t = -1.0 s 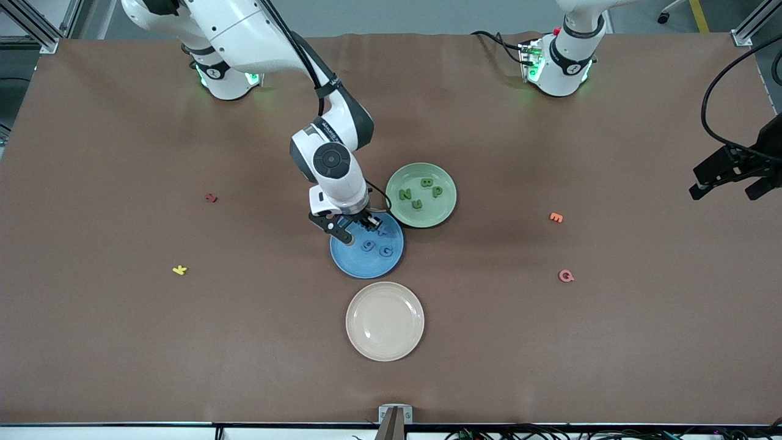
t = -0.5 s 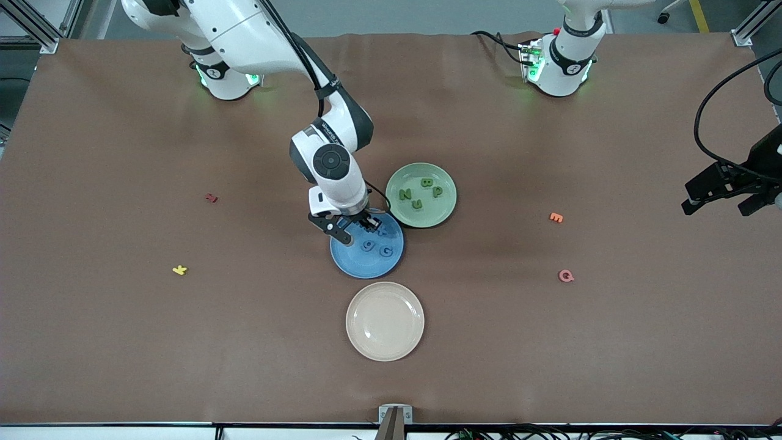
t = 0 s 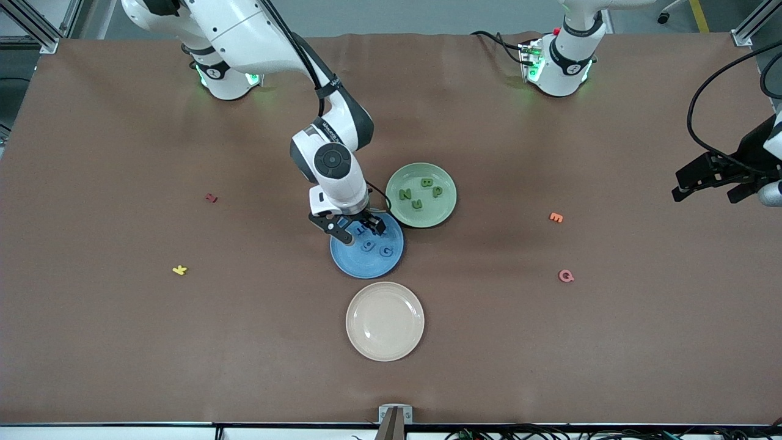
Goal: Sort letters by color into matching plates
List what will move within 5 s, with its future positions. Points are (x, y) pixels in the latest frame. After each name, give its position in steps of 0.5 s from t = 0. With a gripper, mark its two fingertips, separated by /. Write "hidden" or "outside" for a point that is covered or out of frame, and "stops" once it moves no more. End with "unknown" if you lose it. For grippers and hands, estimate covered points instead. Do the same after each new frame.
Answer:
robot's left gripper: (676, 198)/(727, 199) (673, 184)/(724, 185) (672, 176)/(722, 178) (675, 176)/(726, 177) (676, 175)/(727, 176) (683, 171)/(736, 173) (678, 163)/(730, 165) stops
robot's right gripper: (350, 215)/(375, 231) (324, 220)/(353, 233) (225, 213)/(262, 219) (132, 198)/(174, 201) (80, 194)/(122, 201) (66, 176)/(107, 183) (56, 160)/(99, 167) (52, 137)/(97, 142) (53, 132)/(98, 136) (51, 131)/(96, 135) (39, 129)/(85, 134)

